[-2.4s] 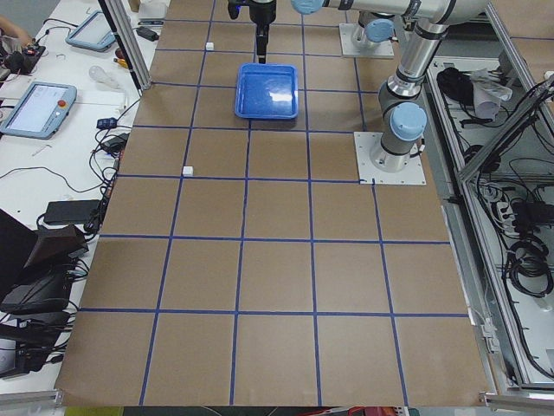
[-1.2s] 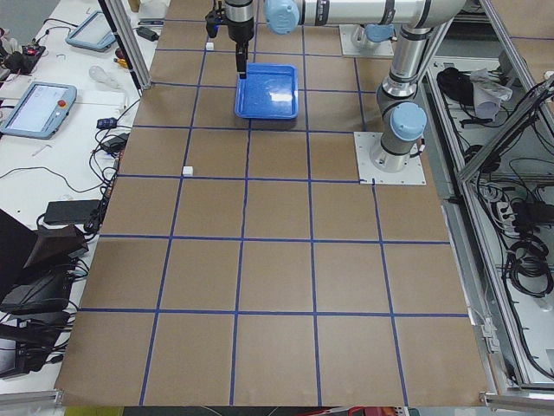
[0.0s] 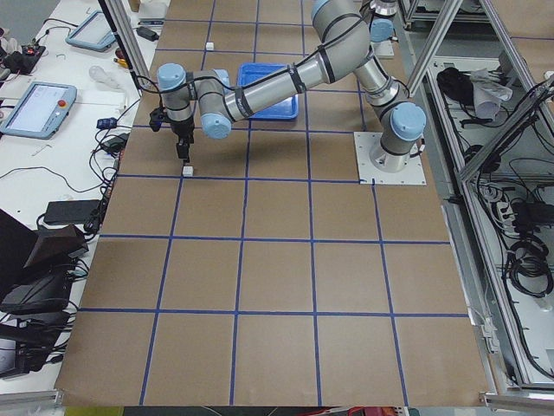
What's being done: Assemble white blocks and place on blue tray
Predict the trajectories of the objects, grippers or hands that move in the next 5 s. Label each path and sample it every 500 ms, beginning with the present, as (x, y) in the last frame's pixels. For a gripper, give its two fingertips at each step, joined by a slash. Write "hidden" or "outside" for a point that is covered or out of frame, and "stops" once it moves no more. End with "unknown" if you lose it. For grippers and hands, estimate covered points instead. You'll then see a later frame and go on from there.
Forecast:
small white block: (188, 172) (188, 172) (188, 172) (188, 172) (188, 172) (188, 172) (194, 159) (208, 133) (235, 100) (251, 94) (265, 89)
left gripper: (184, 163)/(186, 153) (183, 168)/(185, 158) (182, 173)/(185, 163) (184, 177)/(187, 166) (186, 179)/(188, 169) (187, 176)/(188, 170) (193, 162)/(195, 157) (207, 137)/(208, 132) (235, 104)/(235, 98) (250, 97)/(251, 92) (265, 93)/(265, 87)
right gripper: outside outside outside outside (211, 10)/(231, 11) (208, 18)/(228, 19) (205, 25)/(225, 26) (202, 33)/(221, 33) (200, 38)/(220, 39) stops

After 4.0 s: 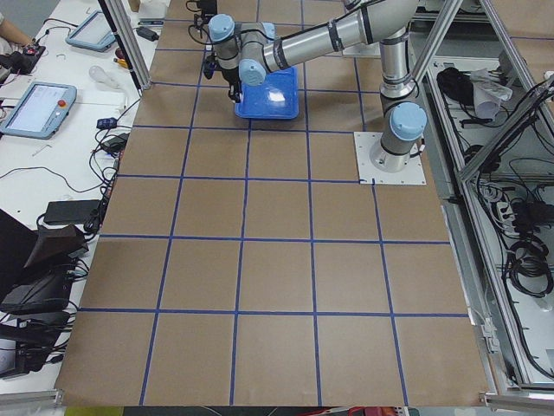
small white block: (237, 98) (251, 93) (266, 89) (269, 90) (268, 94) (268, 96) stops
small white block: (209, 46) (209, 46) (209, 46) (209, 46) (209, 46) (210, 43) (215, 37) (219, 31) hidden hidden hidden
left gripper: (236, 101)/(237, 96) (251, 97)/(251, 92) (266, 92)/(266, 87) (269, 94)/(269, 89) (268, 98)/(268, 92) (268, 100)/(268, 95) stops
right gripper: (200, 38)/(220, 39) (200, 40)/(220, 41) (200, 42)/(219, 43) (202, 45)/(217, 45) (204, 45)/(215, 45) (206, 42)/(215, 42) (210, 36)/(219, 36) (225, 33)/(233, 33) (251, 39)/(260, 39) (262, 50)/(270, 50) (263, 63)/(272, 63)

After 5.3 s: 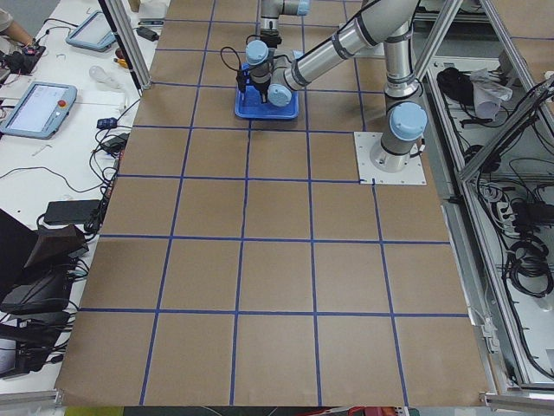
left gripper: (264, 102)/(264, 97) (265, 103)/(265, 97) (266, 103)/(266, 98) (267, 103)/(267, 98) (267, 103)/(267, 97) (267, 103)/(267, 96) (266, 102)/(266, 95) (262, 100)/(262, 92) (258, 97)/(258, 89) (258, 87)/(258, 79) (258, 76)/(258, 68)
right gripper: (264, 71)/(273, 71) (263, 75)/(272, 75) (263, 79)/(271, 79) (262, 83)/(271, 83) (262, 84)/(272, 84) (261, 85)/(273, 85) (259, 83)/(272, 83) (251, 70)/(266, 70) (243, 58)/(260, 58) outside outside

